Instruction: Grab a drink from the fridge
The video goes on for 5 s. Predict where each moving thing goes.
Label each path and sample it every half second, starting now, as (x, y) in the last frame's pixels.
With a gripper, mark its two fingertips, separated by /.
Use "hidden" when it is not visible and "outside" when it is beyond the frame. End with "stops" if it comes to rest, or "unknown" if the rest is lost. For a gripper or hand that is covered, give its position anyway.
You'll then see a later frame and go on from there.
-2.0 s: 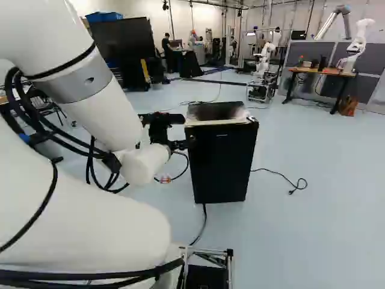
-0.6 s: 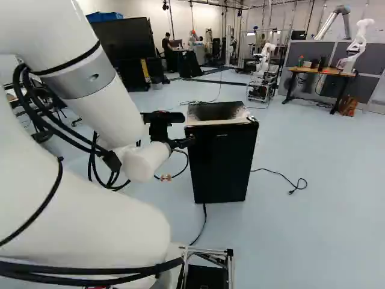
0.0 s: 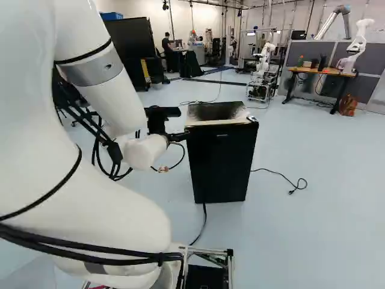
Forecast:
robot gripper with orange fingertips: (160, 130)/(189, 132) (158, 128)/(186, 131) (157, 128)/(183, 133) (157, 128)/(182, 134) (159, 127)/(181, 135) (163, 128)/(182, 136) (167, 127)/(183, 137) (170, 124)/(184, 136) (173, 123)/(185, 136) (176, 122)/(188, 136) (179, 126)/(191, 139)

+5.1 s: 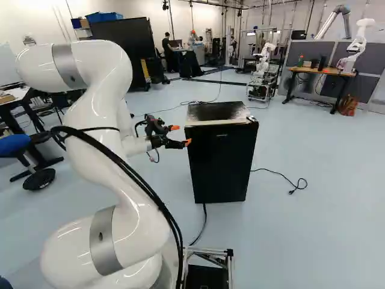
black mini fridge door: (221, 164) (221, 164) (221, 164) (221, 164) (222, 167) (223, 171) (224, 174) (226, 176) (231, 181) (236, 185) (236, 185)
robot gripper with orange fingertips: (180, 127)/(191, 140) (182, 129)/(194, 141) (184, 129)/(195, 141) (187, 129)/(198, 142) (190, 131)/(201, 145) (193, 135)/(203, 149) (195, 141)/(206, 157) (196, 148)/(208, 166) (206, 158)/(217, 178) (217, 167)/(224, 190) (216, 165)/(222, 189)

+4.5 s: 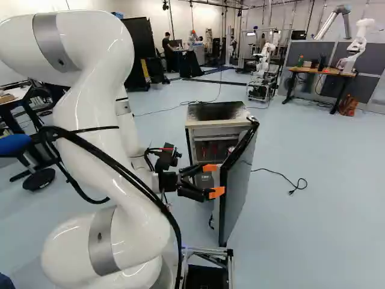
black mini fridge door: (236, 185) (236, 185) (236, 186) (236, 186) (236, 186) (237, 186) (239, 187) (242, 188) (251, 190) (263, 191) (268, 190)
robot gripper with orange fingertips: (217, 167)/(224, 190) (216, 165)/(222, 189) (215, 163)/(219, 187) (214, 161)/(217, 186) (215, 160)/(217, 184) (219, 158)/(220, 183) (232, 158)/(229, 183) (244, 158)/(238, 184) (260, 160)/(249, 187) (277, 163)/(263, 190) (287, 165)/(272, 193)

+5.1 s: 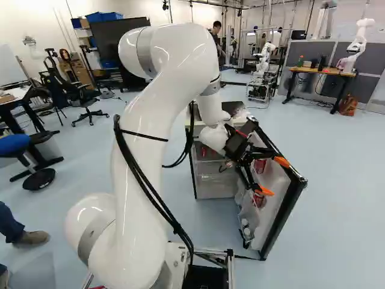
robot gripper with orange fingertips: (289, 166)/(274, 194) (276, 158)/(273, 186) (262, 153)/(269, 178) (244, 150)/(259, 172) (228, 149)/(248, 166) (214, 150)/(236, 161) (200, 151)/(225, 158) (193, 155)/(219, 159) (194, 159)/(221, 163) (199, 160)/(224, 164) (200, 160)/(223, 164)

